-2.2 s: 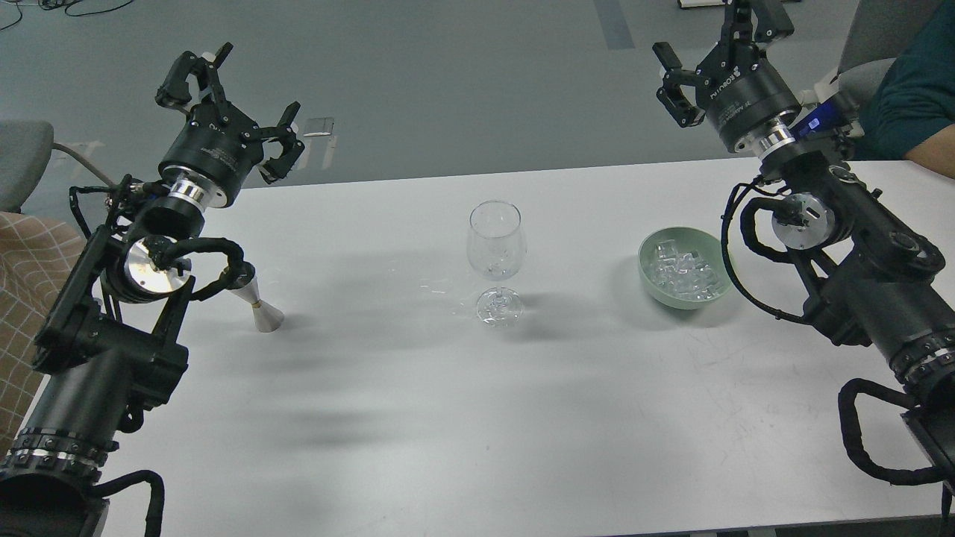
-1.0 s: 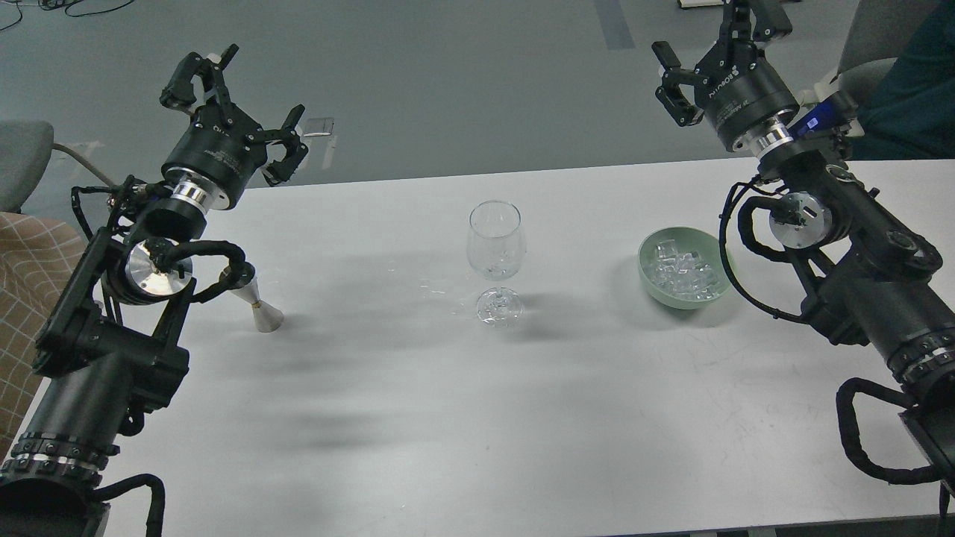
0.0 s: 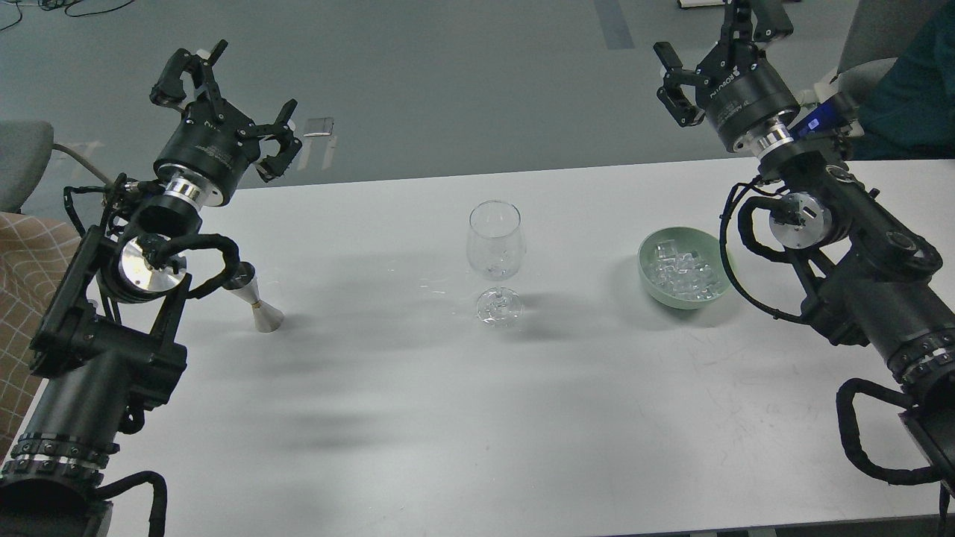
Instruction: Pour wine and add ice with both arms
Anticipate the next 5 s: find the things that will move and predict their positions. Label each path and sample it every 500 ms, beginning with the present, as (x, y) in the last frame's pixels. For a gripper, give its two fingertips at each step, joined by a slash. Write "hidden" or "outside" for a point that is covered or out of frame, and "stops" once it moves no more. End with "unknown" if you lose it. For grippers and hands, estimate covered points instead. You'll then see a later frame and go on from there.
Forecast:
robot's left gripper: (221, 44)/(287, 99) (223, 48)/(288, 102) (226, 52)/(291, 106) (222, 55)/(287, 109) (123, 107)/(203, 156) (63, 269)/(149, 300) (164, 335)/(235, 352) (198, 319)/(263, 330) (207, 299)/(268, 308) (219, 286)/(270, 294) (226, 285)/(260, 290)
robot's right gripper: outside/(661, 44) outside/(660, 43) outside/(660, 43) outside/(658, 45) outside/(665, 51) (705, 0)/(656, 64) (705, 5)/(658, 68) (707, 7)/(661, 70) (705, 9)/(659, 72) stops

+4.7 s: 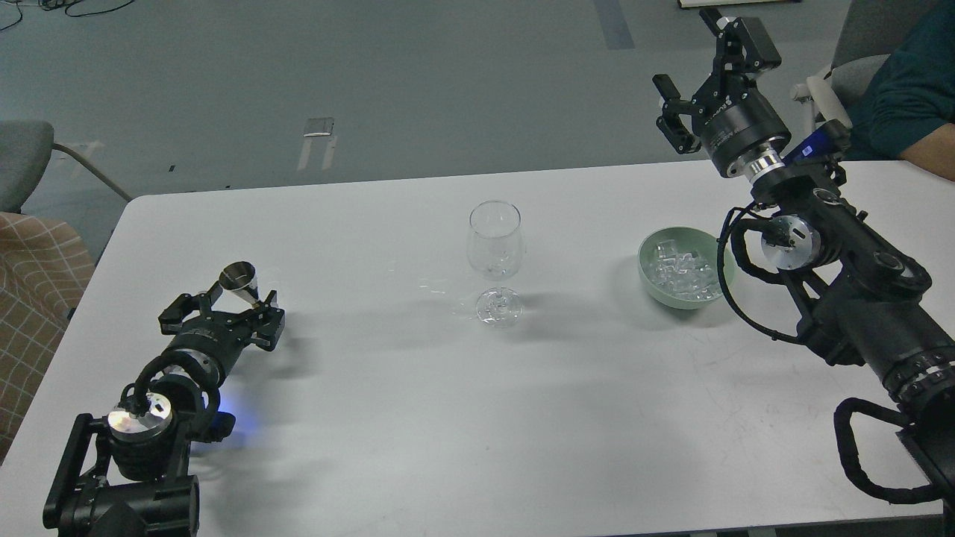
metal jigger: (254, 298) (252, 296) (251, 294) (268, 274) (298, 245) (328, 216) (363, 198) (390, 194) (406, 187) (420, 188) (427, 189)
robot's left gripper: (223, 285)/(267, 292) (230, 284)/(258, 289) (245, 280)/(261, 282) (255, 279)/(255, 279) (266, 232)/(266, 232) (331, 205)/(331, 205) (371, 189)/(371, 189) (398, 182)/(398, 182) (412, 172)/(412, 172) (433, 180)/(433, 180) (439, 179)/(439, 179)
robot's right gripper: (705, 14)/(660, 77) (705, 17)/(660, 79) (699, 22)/(656, 83) (696, 24)/(654, 85) (697, 24)/(655, 85) (697, 26)/(655, 87) (698, 32)/(656, 93) stops

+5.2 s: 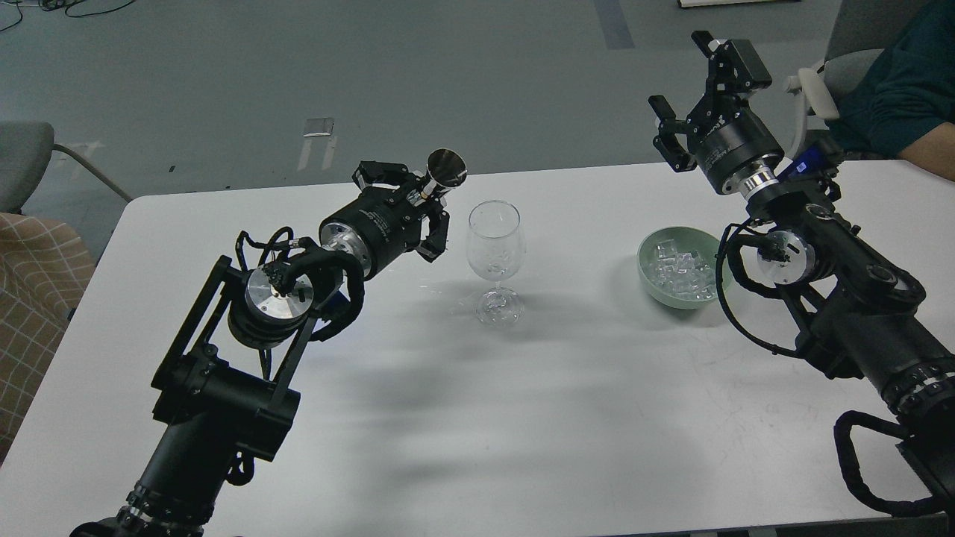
metal jigger: (428, 189) (431, 188) (431, 184) (444, 186) stops

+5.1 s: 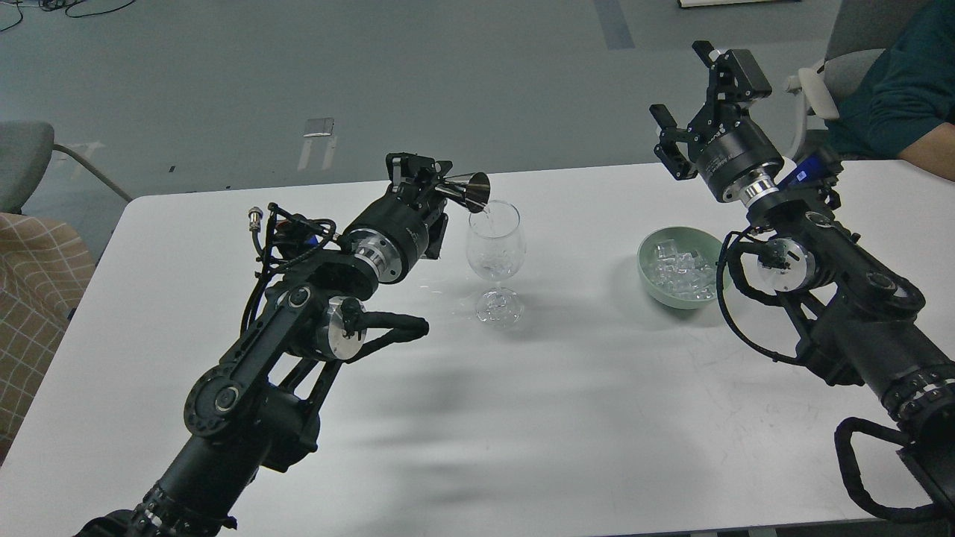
metal jigger: (446, 186) (442, 178) (437, 163) (441, 153) (449, 156) (445, 157) (387, 141) (283, 134) (253, 217) (261, 257) (264, 278)
robot's left gripper: (448, 171)/(448, 171) (440, 160)/(440, 160) (434, 141)/(434, 141) (446, 129)/(446, 129) (453, 133)/(453, 133) (455, 136)/(455, 136) (386, 125)/(386, 125) (289, 122)/(289, 122) (258, 205)/(259, 205) (258, 246)/(272, 249) (254, 255)/(280, 261)

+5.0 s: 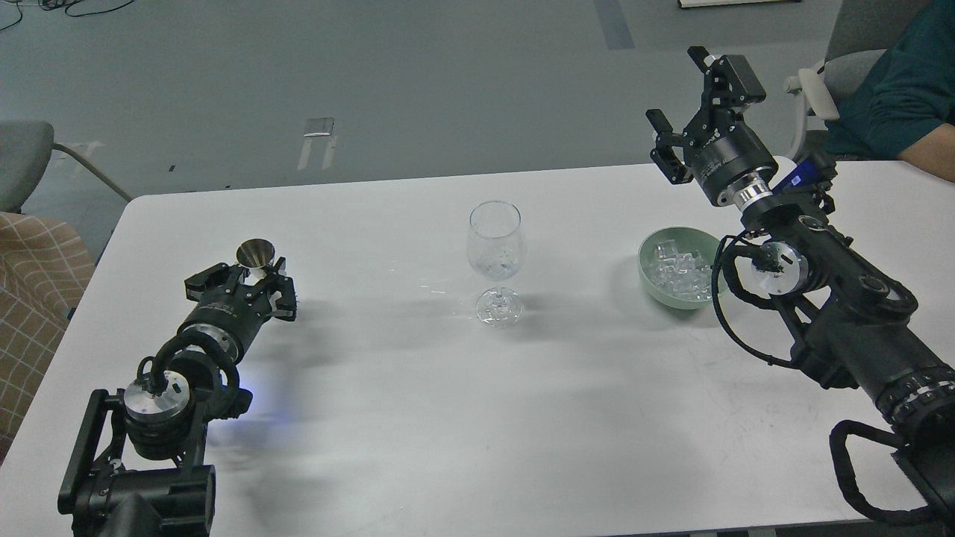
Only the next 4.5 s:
robot's left gripper: (254, 255)/(280, 261) (256, 257)/(282, 263) (253, 256)/(287, 264) (240, 253)/(297, 267) (234, 256)/(296, 270) (225, 271)/(288, 284) (212, 303)/(276, 316) (49, 258)/(133, 283) outside/(80, 144) (35, 50)/(119, 111)
robot's right gripper: (693, 53)/(653, 111) (692, 55)/(652, 113) (692, 56)/(652, 114) (693, 56)/(653, 114) (693, 55)/(653, 113) (693, 55)/(653, 113) (697, 55)/(656, 113) (707, 47)/(673, 108) (703, 89)/(718, 126) (681, 230)/(728, 210)

